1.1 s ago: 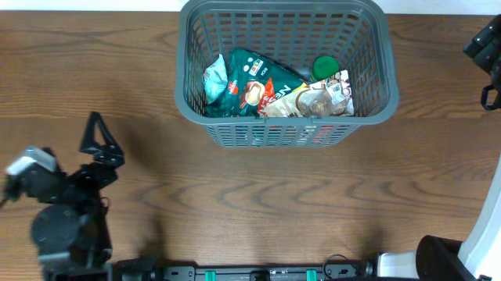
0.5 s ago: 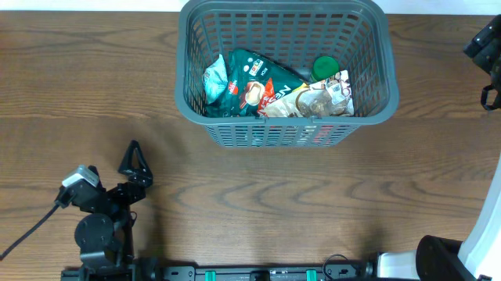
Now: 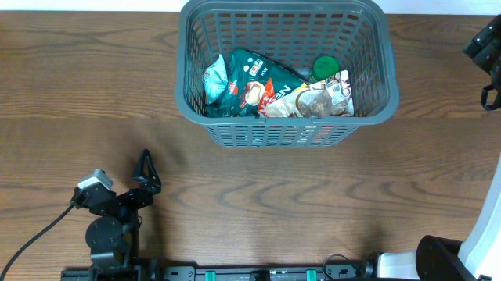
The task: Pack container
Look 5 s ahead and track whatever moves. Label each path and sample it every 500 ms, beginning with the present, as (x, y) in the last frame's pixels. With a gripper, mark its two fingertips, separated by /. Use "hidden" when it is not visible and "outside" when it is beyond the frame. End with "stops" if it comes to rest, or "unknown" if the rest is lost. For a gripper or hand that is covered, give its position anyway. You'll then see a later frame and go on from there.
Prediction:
robot's left gripper: (105, 170)/(140, 155) (109, 174)/(144, 159) (105, 171)/(148, 163) (110, 166)/(155, 166) (110, 166)/(154, 163) (105, 160)/(151, 156) stops
robot's right gripper: (497, 40)/outside (497, 40)/outside (497, 40)/outside (497, 40)/outside (497, 40)/outside (497, 40)/outside (497, 40)/outside (497, 40)/outside (497, 40)/outside (497, 40)/outside outside

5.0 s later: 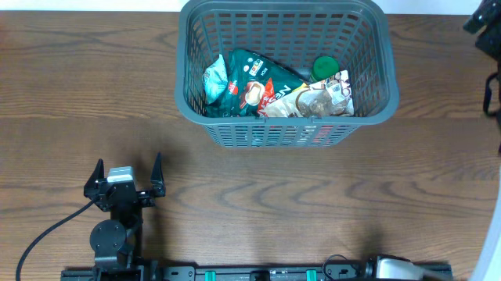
robot's right gripper: outside (435, 78)/(497, 87) (391, 130)/(446, 128) (359, 153)/(407, 145) (355, 159)/(398, 155) (354, 160)/(396, 157) (360, 156)/(403, 155) stops

